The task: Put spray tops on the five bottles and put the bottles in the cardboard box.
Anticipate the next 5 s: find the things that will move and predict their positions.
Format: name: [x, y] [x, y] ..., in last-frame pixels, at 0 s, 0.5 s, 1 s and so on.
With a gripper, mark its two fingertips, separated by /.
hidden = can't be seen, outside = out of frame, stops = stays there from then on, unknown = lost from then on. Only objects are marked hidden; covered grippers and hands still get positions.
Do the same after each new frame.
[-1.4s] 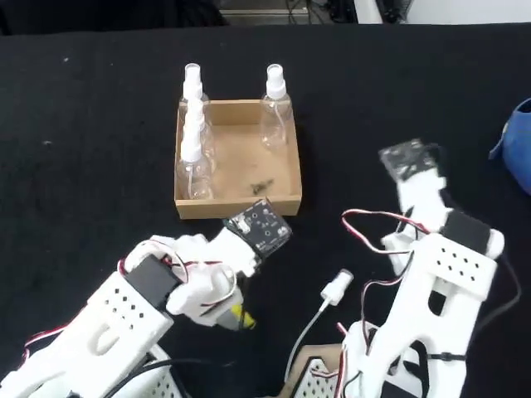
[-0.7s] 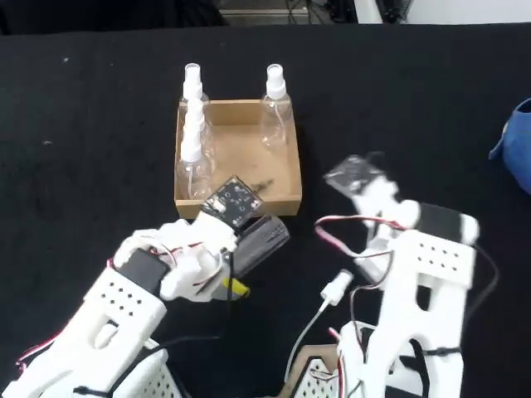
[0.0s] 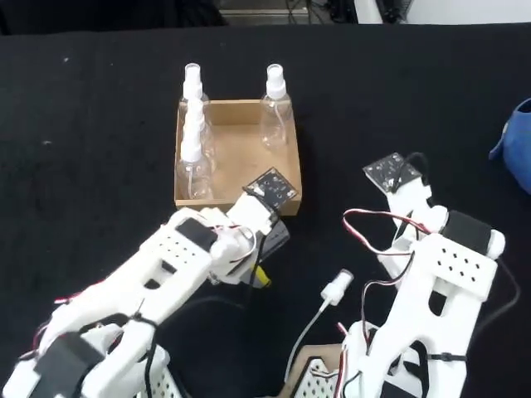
clear plastic bottle: [251, 252] [218, 266] [184, 280] [129, 288] [71, 274] [60, 255] [61, 255] [63, 255] stops
left gripper: [238, 247]/[270, 284] [206, 257]/[228, 298] [174, 267]/[185, 312] [118, 274]/[132, 319] [55, 258]/[88, 297] [36, 222]/[80, 243] [34, 206]/[73, 222] [56, 214]/[67, 256] [73, 221]/[63, 283] [78, 223]/[69, 282] [84, 238]/[72, 270]
right gripper: [402, 265]/[425, 255] [401, 266]/[424, 256] [400, 267]/[424, 257] [400, 267]/[423, 257] [395, 266]/[418, 256] [388, 265]/[412, 255] stops

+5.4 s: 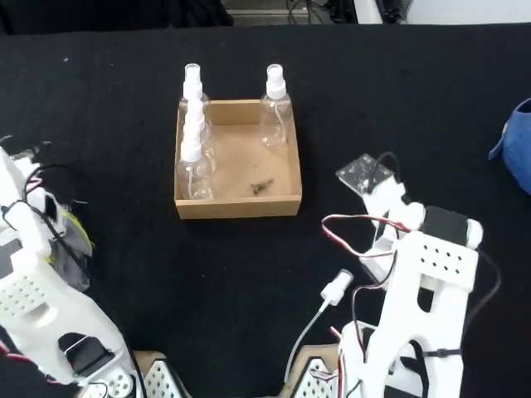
clear plastic bottle: [63, 253] [64, 246] [68, 243] [71, 241] [77, 242] [77, 243] [75, 239] [74, 235] [78, 240] [78, 238] [69, 218]
white spray top with tube: [325, 305] [325, 305] [325, 305] [325, 305] [325, 305] [325, 305] [325, 305] [325, 305] [325, 305] [332, 282] [364, 249]
left gripper: [55, 264]/[93, 247] [49, 248]/[91, 235] [51, 242]/[97, 234] [54, 242]/[97, 239] [59, 246]/[102, 248] [60, 250]/[104, 255] [58, 248]/[101, 253] [57, 247]/[99, 251] [61, 251]/[102, 255] [60, 250]/[102, 254] [52, 227]/[97, 232]
right gripper: [382, 265]/[406, 253] [373, 265]/[396, 251] [367, 267]/[389, 252] [363, 282]/[375, 253] [355, 294]/[360, 258] [346, 303]/[343, 265] [347, 303]/[338, 269] [348, 302]/[335, 274] [344, 300]/[332, 284] [352, 289]/[350, 273] [379, 263]/[386, 248]

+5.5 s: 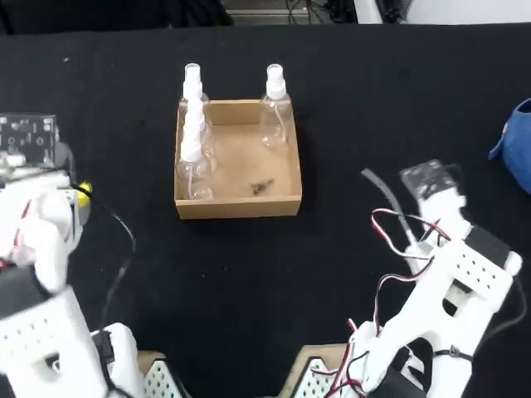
clear plastic bottle: [51, 176] [113, 185] [174, 195] [201, 199] [204, 199] [204, 198] [204, 198] [204, 198] [204, 198] [211, 199] [223, 202]
white spray top with tube: [412, 240] hidden hidden hidden hidden hidden [455, 264] hidden hidden hidden hidden
left gripper: [35, 176]/[87, 182] [95, 177]/[149, 190] [155, 178]/[212, 198] [183, 181]/[239, 203] [186, 184]/[242, 205] [186, 184]/[242, 205] [186, 184]/[242, 205] [186, 184]/[242, 205] [186, 184]/[242, 205] [193, 184]/[249, 205] [205, 183]/[260, 205]
right gripper: [414, 262]/[431, 254] [432, 261]/[448, 261] [450, 260]/[465, 268] [452, 257]/[468, 259] [447, 261]/[457, 250] [444, 276]/[445, 259] [439, 272]/[445, 261] [435, 257]/[453, 253] [436, 264]/[453, 261] [396, 227]/[420, 221] [330, 160]/[363, 150]

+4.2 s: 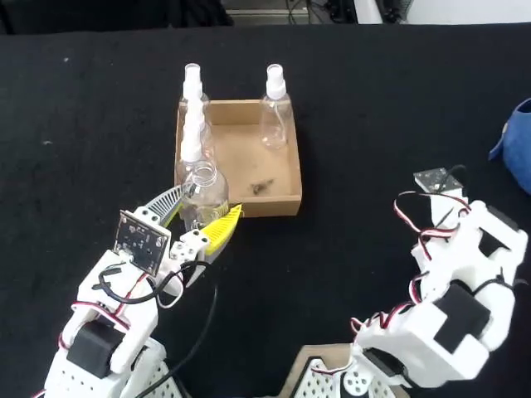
clear plastic bottle: [204, 198] [216, 200] [228, 203] [240, 205] [240, 208] [241, 213] [241, 214] [242, 215] [245, 218] [250, 222] [252, 227]
white spray top with tube: hidden hidden hidden [263, 89] [248, 102] [236, 136] [231, 181] [239, 194] [240, 194] [244, 197] [245, 204]
left gripper: [186, 184]/[242, 205] [198, 183]/[254, 205] [210, 182]/[265, 205] [222, 182]/[276, 205] [224, 186]/[276, 210] [226, 192]/[275, 218] [226, 192]/[275, 218] [226, 193]/[276, 219] [230, 196]/[278, 223] [236, 200]/[282, 228] [239, 203]/[285, 233]
right gripper: [436, 267]/[454, 264] [370, 200]/[397, 193] [303, 133]/[340, 122] [236, 66]/[283, 51] [222, 82]/[264, 66] [212, 123]/[244, 106] [211, 177]/[240, 155] [224, 196]/[259, 168] [226, 214]/[263, 186] [227, 230]/[268, 202] [231, 234]/[268, 208]

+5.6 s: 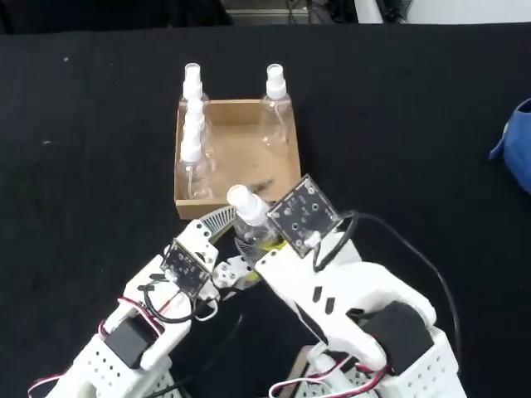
clear plastic bottle: [258, 234] [285, 200] [282, 158] [285, 160] [283, 160] stops
white spray top with tube: [251, 212] [287, 176] [290, 145] [286, 134] [284, 134] [282, 133] stops
left gripper: [244, 206]/[288, 240] [234, 192]/[280, 231] [251, 226]/[283, 255] [254, 223]/[280, 244] [254, 223]/[279, 243] [254, 223]/[279, 242] [254, 223]/[278, 242] [209, 198]/[238, 213] [107, 174]/[139, 177] [99, 179]/[132, 181] [109, 195]/[138, 196]
right gripper: [235, 237]/[274, 216] [266, 200]/[305, 184] [261, 153]/[304, 139] [267, 153]/[301, 146] [264, 154]/[302, 147] [261, 155]/[302, 148] [276, 143]/[327, 133] [297, 114]/[366, 103] [296, 56]/[363, 49] [373, 127]/[420, 126] [348, 199]/[373, 197]

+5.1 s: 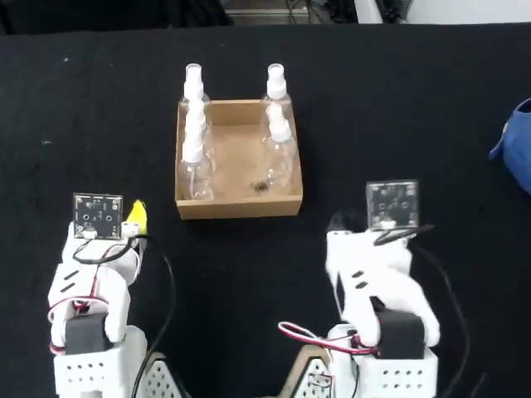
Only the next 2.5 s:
left gripper: [112, 199]/[139, 200] [133, 244]/[149, 245] [139, 272]/[154, 274] stops
right gripper: [338, 213]/[358, 211] [340, 264]/[355, 264] [356, 278]/[369, 280] stops

